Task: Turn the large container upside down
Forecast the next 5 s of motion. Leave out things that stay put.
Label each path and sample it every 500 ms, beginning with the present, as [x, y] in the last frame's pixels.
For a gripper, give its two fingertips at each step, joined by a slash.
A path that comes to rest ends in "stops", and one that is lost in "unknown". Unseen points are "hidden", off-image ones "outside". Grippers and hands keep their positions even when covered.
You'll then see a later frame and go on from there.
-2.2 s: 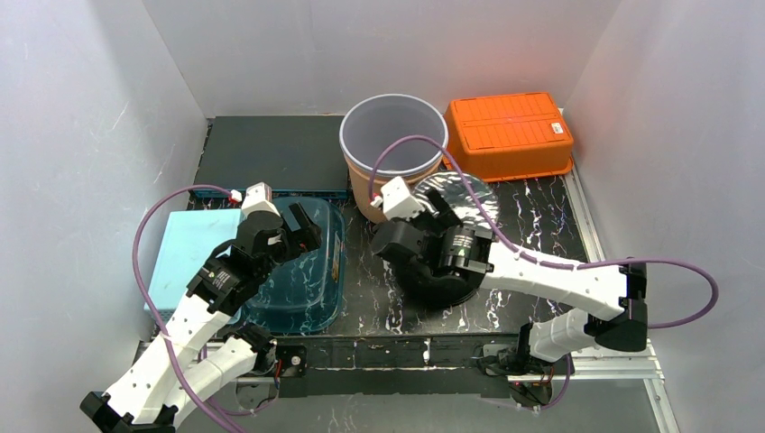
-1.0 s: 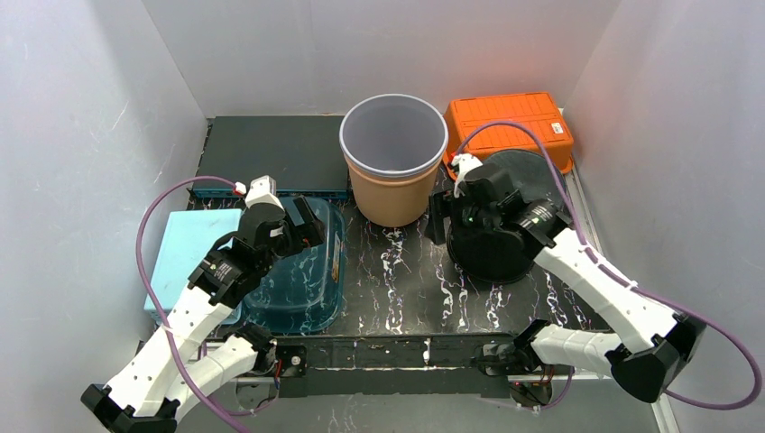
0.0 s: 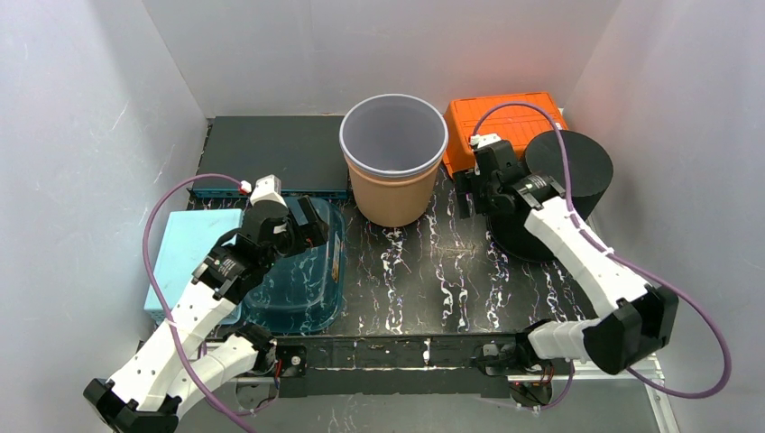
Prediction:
large grey bucket: [393, 153] [393, 153] [393, 153] [393, 153] [393, 153] [393, 153] [393, 153] [393, 153] [394, 154] [397, 156] [397, 182]
orange bucket: [393, 164] [393, 164] [393, 164] [393, 164] [393, 164] [393, 164] [393, 164] [393, 164] [394, 164] [396, 167] [395, 193]
robot's left gripper: [291, 236]/[326, 225] [294, 231]/[329, 220] [296, 230]/[330, 219] [296, 230]/[330, 219] [295, 230]/[330, 219] [295, 230]/[330, 219] [299, 221]/[334, 211] [309, 183]/[344, 173] [330, 152]/[358, 142] [343, 150]/[350, 149] [345, 160]/[348, 160]
robot's right gripper: [465, 208]/[499, 201] [480, 229]/[516, 232] [515, 222]/[557, 228] [523, 206]/[563, 210] [533, 194]/[573, 200] [537, 193]/[576, 200] [534, 195]/[573, 202] [511, 200]/[549, 207] [479, 192]/[509, 196] [466, 187]/[492, 190] [456, 176]/[473, 182]

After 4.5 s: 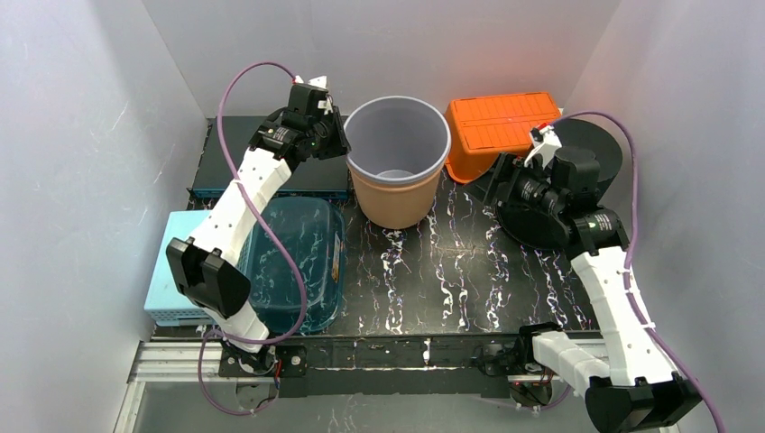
large grey bucket: [397, 157] [397, 184] [393, 189] [392, 185] [391, 182] [392, 178] [392, 178] [392, 176] [390, 173] [388, 160] [382, 153]
orange bucket: [396, 167] [394, 195] [391, 201] [387, 193] [387, 196] [389, 193] [395, 193] [399, 192] [398, 190] [394, 183] [386, 178]
robot's left gripper: [343, 150]/[349, 149] [346, 161]/[349, 160] [344, 168]/[347, 167] [340, 173]/[353, 170] [339, 175]/[351, 173] [342, 176]/[349, 175] [344, 180]/[350, 178] [345, 181]/[350, 179] [344, 180]/[349, 178] [338, 160]/[355, 154] [322, 156]/[350, 145]
robot's right gripper: [465, 185]/[489, 189] [455, 176]/[472, 182] [440, 184]/[445, 185] [442, 183]/[443, 183] [443, 173]/[443, 173] [442, 173]/[442, 173] [441, 162]/[445, 166] [439, 154]/[444, 160] [440, 156]/[441, 156] [442, 136]/[442, 136] [435, 126]/[435, 126]

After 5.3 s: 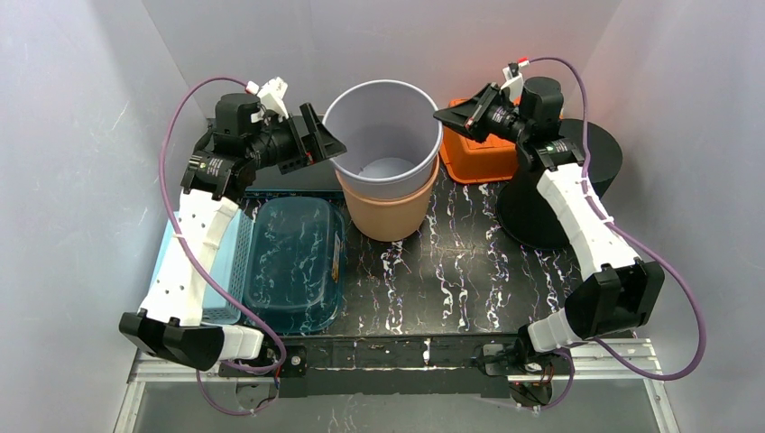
large grey bucket: [382, 147] [384, 132] [385, 117] [391, 115] [406, 150] [419, 189] [424, 231] [429, 255] [432, 264] stops
orange bucket: [387, 177] [394, 169] [396, 165] stops
robot's left gripper: [317, 158]/[345, 148] [332, 143]/[339, 140] [327, 132]/[331, 130] [330, 136]/[333, 135] [340, 159]/[342, 159] [352, 209]/[354, 210] [366, 252]/[368, 252] [370, 284]/[373, 283] [371, 288]/[374, 287] stops
robot's right gripper: [438, 115]/[438, 115] [441, 98]/[441, 98] [449, 84]/[449, 84] [461, 95]/[461, 95] [479, 135]/[479, 135] [488, 188]/[488, 188] [487, 209]/[487, 209] [475, 236]/[475, 236] [471, 231]/[479, 231] [467, 209]/[478, 208] [470, 207]/[481, 206]

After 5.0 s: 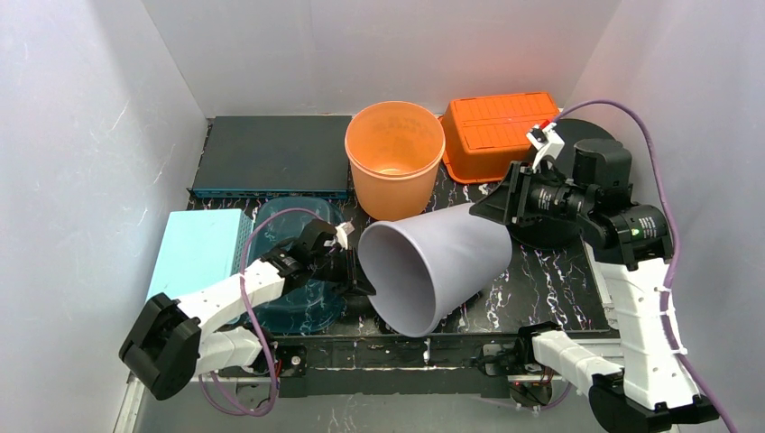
robot's left gripper: [371, 294]/[374, 292] [372, 292]/[376, 291] [372, 292]/[375, 291] [369, 292]/[372, 291] [365, 293]/[369, 292] [365, 286]/[369, 285] [348, 273]/[364, 268] [364, 259]/[376, 243] [375, 250]/[382, 240] [381, 230]/[386, 225] [380, 225]/[388, 220]
robot's right gripper: [470, 206]/[481, 206] [431, 233]/[444, 229] [398, 249]/[414, 240] [390, 259]/[407, 249] [393, 263]/[402, 257] [390, 260]/[390, 260] [392, 257]/[393, 257] [392, 257]/[394, 257] [392, 258]/[394, 257] [426, 258]/[435, 256] [432, 263]/[450, 257]

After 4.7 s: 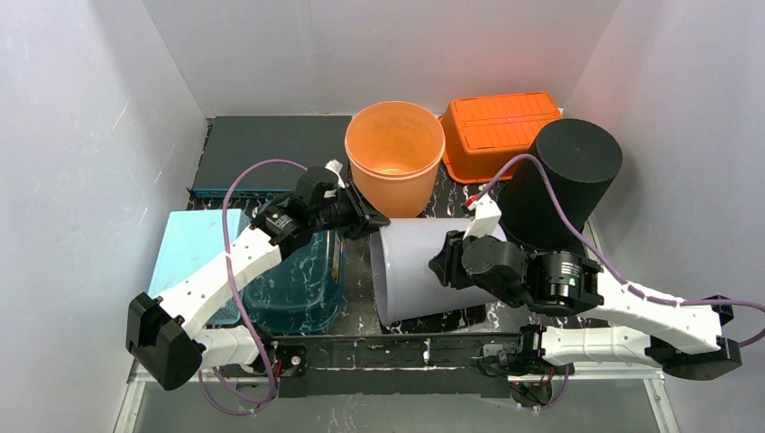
large grey bucket: [438, 269] [436, 268] [433, 264] [426, 251] [426, 245] [422, 245] [423, 244] [423, 244] [423, 244] [430, 242] [439, 238]
robot's left gripper: [382, 225]/[388, 221] [378, 226]/[388, 220] [362, 233]/[382, 225] [350, 232]/[372, 226] [363, 236]/[383, 233] [365, 231]/[372, 230] [365, 232]/[370, 232] [365, 233]/[371, 232] [367, 233]/[372, 233] [372, 241]/[376, 241] [378, 257]/[382, 257]
robot's right gripper: [430, 262]/[441, 259] [434, 261]/[455, 254] [436, 263]/[458, 256] [435, 273]/[456, 266] [434, 273]/[455, 266] [436, 263]/[459, 257] [438, 230]/[474, 225] [464, 212]/[495, 220] [461, 219]/[488, 230] [472, 214]/[495, 226] [483, 206]/[504, 218]

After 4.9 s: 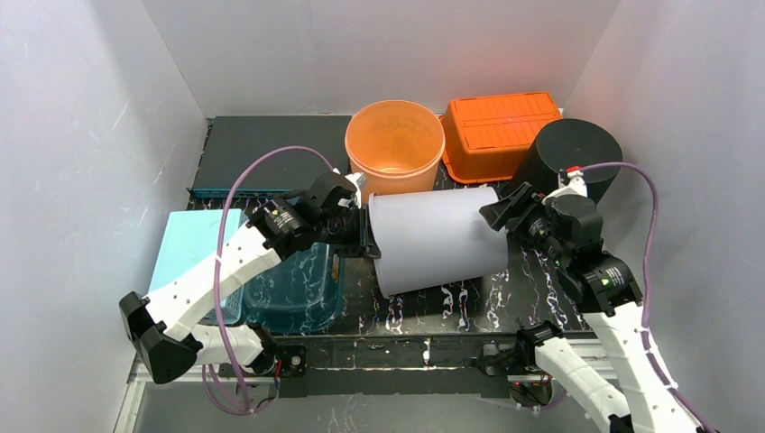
large grey bucket: [438, 239] [447, 230] [447, 226] [440, 234] [437, 236] [437, 236] [436, 236] [436, 236] [452, 241] [482, 251] [491, 254]
robot's left gripper: [376, 255]/[381, 255] [386, 270]/[391, 269] [394, 280]/[397, 279] [405, 280]/[406, 280] [393, 279]/[397, 278] [337, 262]/[364, 258] [308, 261]/[343, 254] [294, 261]/[331, 252] [291, 262]/[327, 252] [296, 260]/[333, 251] [299, 259]/[336, 251]
robot's right gripper: [481, 208]/[502, 220] [484, 188]/[503, 199] [466, 185]/[483, 192] [450, 202]/[467, 208] [451, 191]/[471, 195] [439, 185]/[467, 185] [395, 194]/[431, 180] [381, 204]/[417, 185] [394, 210]/[429, 194] [448, 230]/[489, 219] [431, 206]/[474, 198]

